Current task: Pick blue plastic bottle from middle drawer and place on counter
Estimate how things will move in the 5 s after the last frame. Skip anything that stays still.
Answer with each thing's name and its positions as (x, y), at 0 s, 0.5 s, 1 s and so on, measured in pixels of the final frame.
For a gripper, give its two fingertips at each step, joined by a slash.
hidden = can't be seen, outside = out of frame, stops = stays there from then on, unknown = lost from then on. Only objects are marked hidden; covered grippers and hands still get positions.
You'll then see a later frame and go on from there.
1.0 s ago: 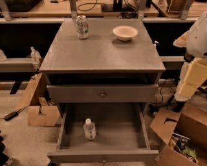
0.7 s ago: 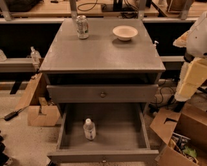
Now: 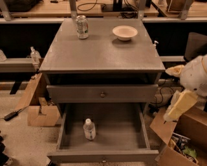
white robot gripper with yellow fingers: (166, 71)/(166, 119) (156, 88)/(152, 131) (153, 92)/(145, 133) (150, 93)/(141, 134) (140, 97)/(132, 137) (126, 103)/(119, 140) (112, 108)/(106, 143) (101, 113)/(95, 145) (93, 114)/(88, 144) (86, 119)/(82, 138) (84, 122)/(81, 134)

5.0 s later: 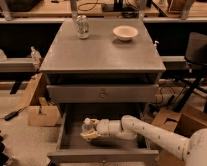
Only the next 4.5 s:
clear plastic bottle with blue label: (88, 130) (99, 125) (110, 110) (113, 72) (112, 52) (109, 43) (108, 40) stops
white robot gripper with yellow fingers: (84, 122)/(81, 134) (94, 116)/(91, 129) (104, 100)/(102, 113) (106, 63)/(103, 75) (105, 44)/(102, 55) (103, 35)/(99, 44) (103, 32)/(99, 41) (103, 32)/(99, 41) (103, 32)/(99, 41) (103, 31)/(99, 43)

